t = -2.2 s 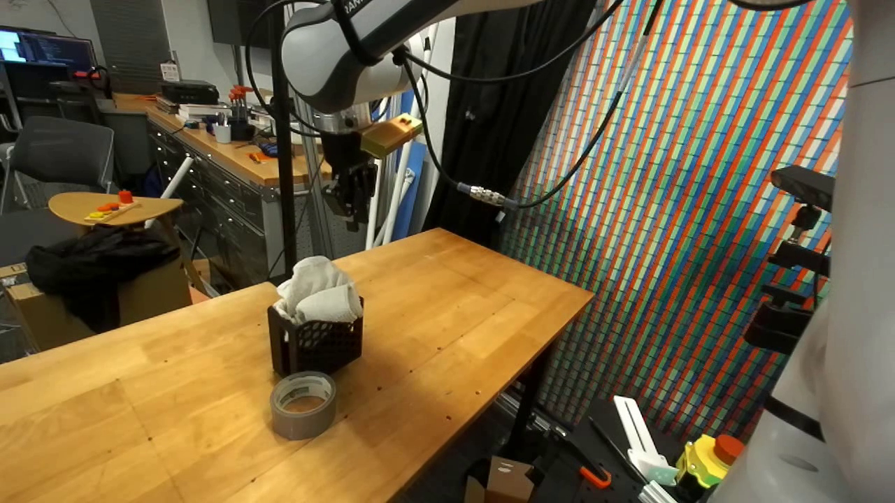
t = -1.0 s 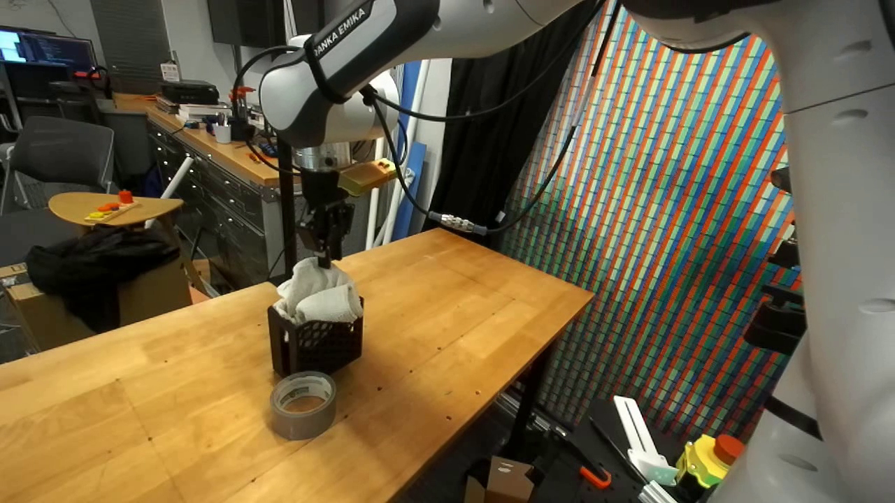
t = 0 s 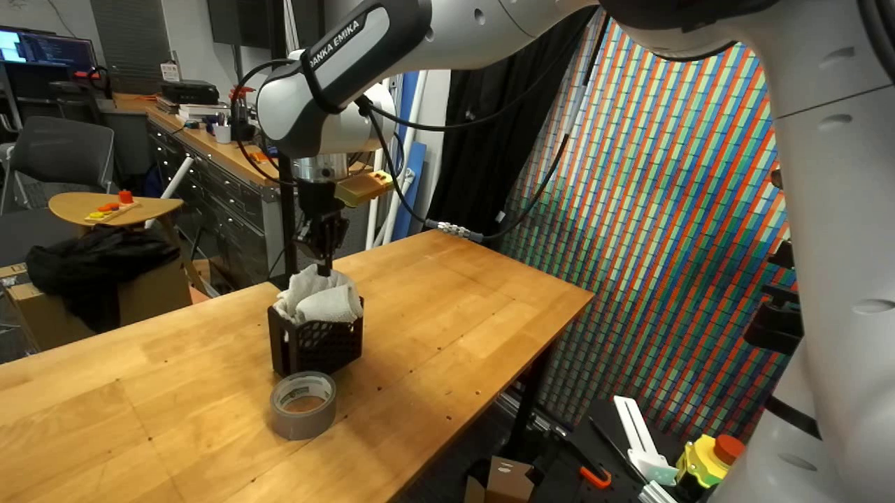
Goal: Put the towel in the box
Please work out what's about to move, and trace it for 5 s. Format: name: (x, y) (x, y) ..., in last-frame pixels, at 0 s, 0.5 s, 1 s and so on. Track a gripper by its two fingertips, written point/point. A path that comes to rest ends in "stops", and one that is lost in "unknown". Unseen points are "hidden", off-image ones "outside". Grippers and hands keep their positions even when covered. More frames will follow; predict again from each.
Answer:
white towel: (317, 302) (316, 303) (315, 305) (317, 309) (319, 312) (317, 316) (313, 326) (298, 345) (298, 345) (304, 341) (311, 336)
black perforated box: (316, 335) (315, 335) (313, 334) (314, 334) (316, 334) (318, 334) (317, 336) (300, 348) (298, 349) (304, 347) (311, 344)
gripper: (327, 273)/(326, 274) (320, 268)/(319, 269) (308, 278)/(306, 279) (320, 291)/(319, 292) (318, 299)/(317, 300) (314, 308)/(313, 309) (308, 329)/(307, 330) (289, 353)/(288, 354) (294, 344)/(292, 345) (328, 292)/(322, 296) (339, 285)/(328, 291)

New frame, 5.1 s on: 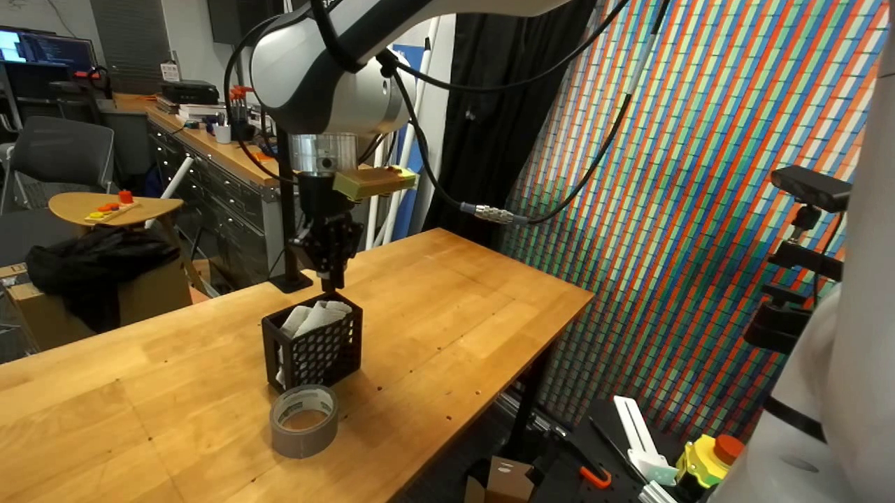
gripper: (339, 286)/(330, 291) (334, 299)/(333, 300) (334, 311)/(333, 312) (336, 315)/(335, 315) (330, 310)/(329, 311) (326, 306)/(325, 307) (319, 313)/(317, 314) (312, 324)/(311, 325) (317, 327)/(316, 328) (304, 327)/(303, 327) (293, 328)/(292, 329)

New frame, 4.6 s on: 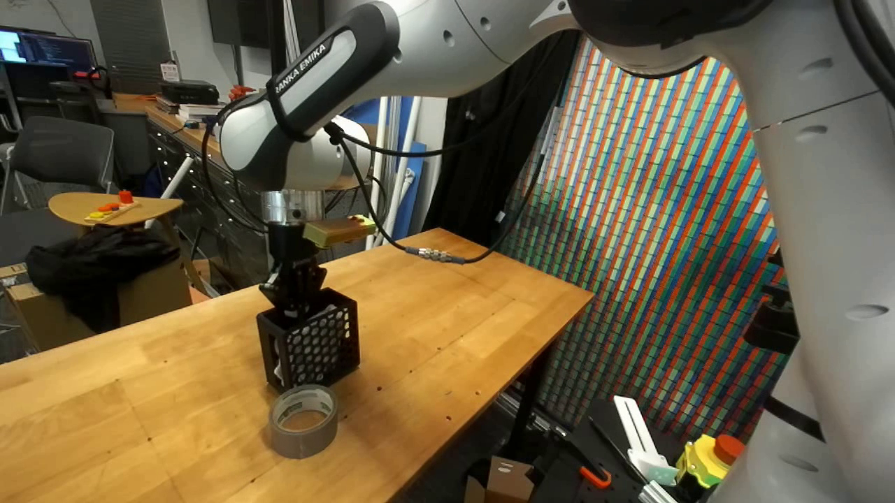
white towel: (309, 344) (308, 344) (308, 344) (308, 342) (310, 339) (312, 339) (312, 339) (309, 344) (302, 350) (293, 351) (288, 350)
black perforated box: (308, 342) (308, 341) (306, 341) (307, 340) (309, 340) (310, 340) (310, 340) (307, 341) (301, 343) (291, 345) (285, 347)
gripper: (300, 328)/(299, 328) (293, 328)/(293, 328) (300, 323)/(298, 324) (313, 305)/(312, 306) (318, 299)/(316, 300) (323, 299)/(321, 300) (314, 310)/(313, 311) (306, 341)/(305, 342) (297, 353)/(296, 353) (285, 358)/(284, 359) (282, 333)/(280, 334)

